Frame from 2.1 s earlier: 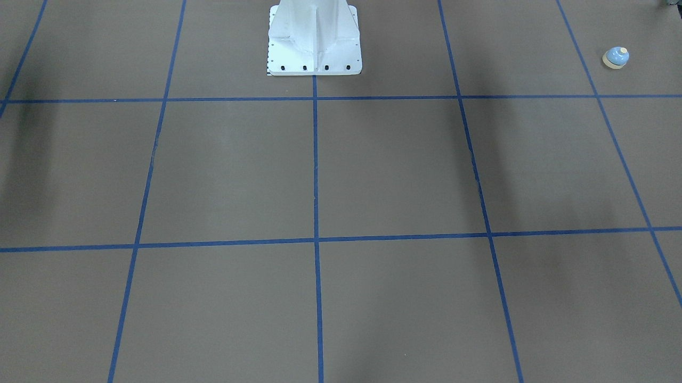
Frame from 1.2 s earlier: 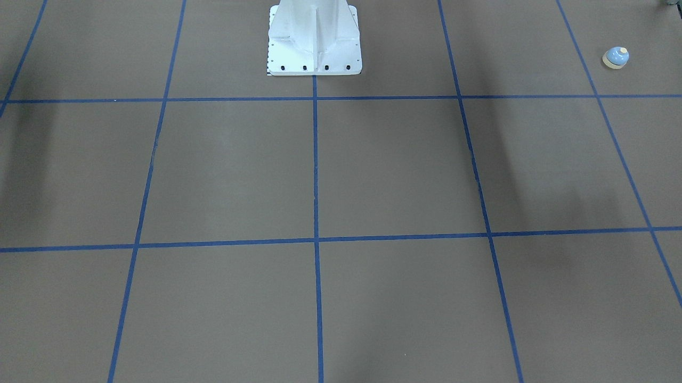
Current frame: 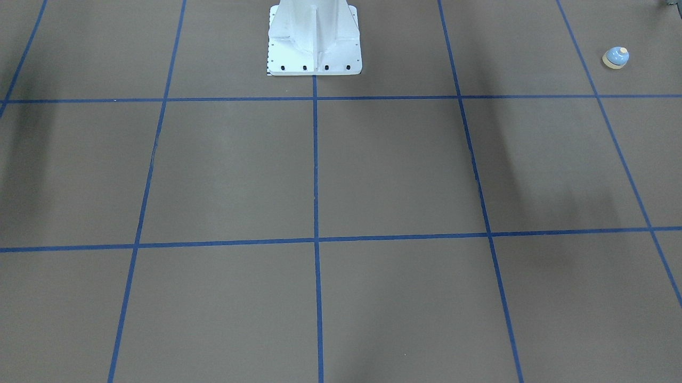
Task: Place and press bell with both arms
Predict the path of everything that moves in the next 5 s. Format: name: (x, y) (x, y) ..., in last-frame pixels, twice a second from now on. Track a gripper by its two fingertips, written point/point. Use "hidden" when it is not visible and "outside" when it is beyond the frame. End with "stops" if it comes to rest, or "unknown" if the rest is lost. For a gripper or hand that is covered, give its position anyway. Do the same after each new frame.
robot's left gripper: outside outside/(674, 108) (680, 100)/(646, 95) (652, 89)/(622, 82) (646, 74)/(617, 67) (643, 70)/(614, 62) (640, 66)/(612, 59) (638, 63)/(610, 57) (635, 61)/(606, 58) stops

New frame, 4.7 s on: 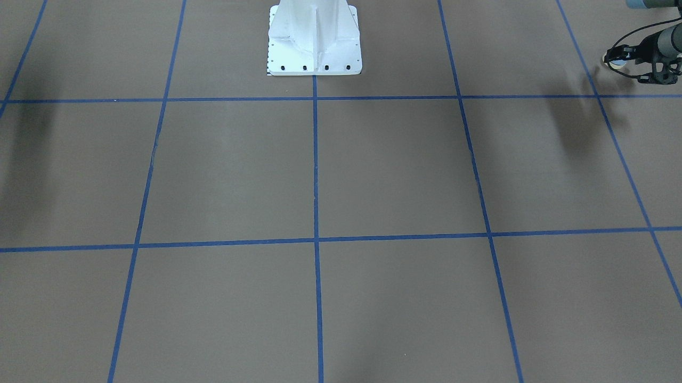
small blue bell: (615, 57) (615, 57) (616, 57) (616, 57) (605, 63) (594, 68) (572, 81) (517, 119) (464, 155) hidden hidden
robot's left gripper: (634, 61)/(605, 59) (631, 63)/(603, 60) (630, 62)/(603, 60) (624, 61)/(604, 60) (620, 60)/(601, 58) (606, 68)/(586, 65) (584, 84)/(564, 79) (543, 122)/(520, 118) (471, 159)/(444, 155) (372, 170)/(344, 168) (324, 165)/(298, 165)

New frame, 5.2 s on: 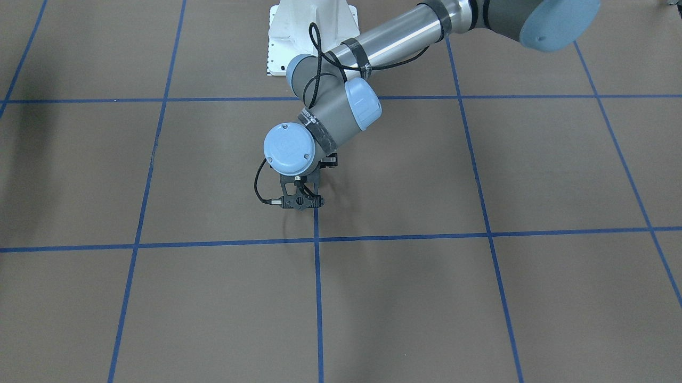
robot's left gripper: (320, 164)/(294, 164) (325, 166)/(300, 167) (326, 166)/(301, 168) (327, 165)/(300, 166) (331, 169)/(295, 170) (354, 172)/(313, 174) (429, 171)/(387, 171) (465, 179)/(423, 177) (482, 178)/(441, 176) stops
robot's right gripper: outside outside outside outside outside outside (102, 186)/(57, 198) (233, 167)/(201, 174) (279, 154)/(279, 154) (309, 158)/(309, 158) (312, 154)/(312, 154)

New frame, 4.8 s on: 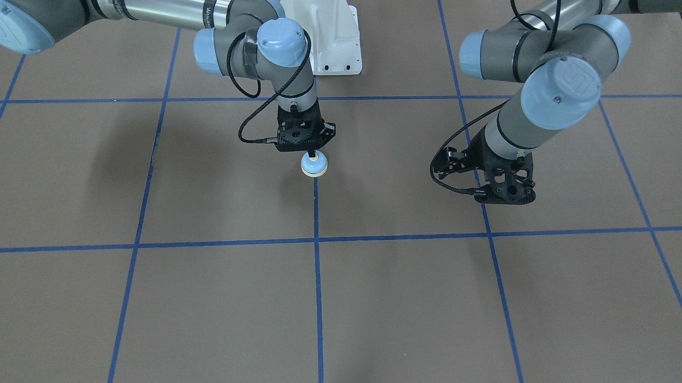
robot's left gripper: (483, 178)/(441, 175) (482, 177)/(441, 175) (482, 176)/(440, 173) (493, 173)/(451, 170) (561, 168)/(518, 161) (656, 154)/(610, 144) outside/(644, 138) outside outside outside outside
robot's right gripper: (312, 155)/(312, 155) (312, 156)/(312, 156) (310, 153)/(310, 153) (238, 155)/(238, 155) (114, 166)/(102, 167) outside outside outside outside outside outside

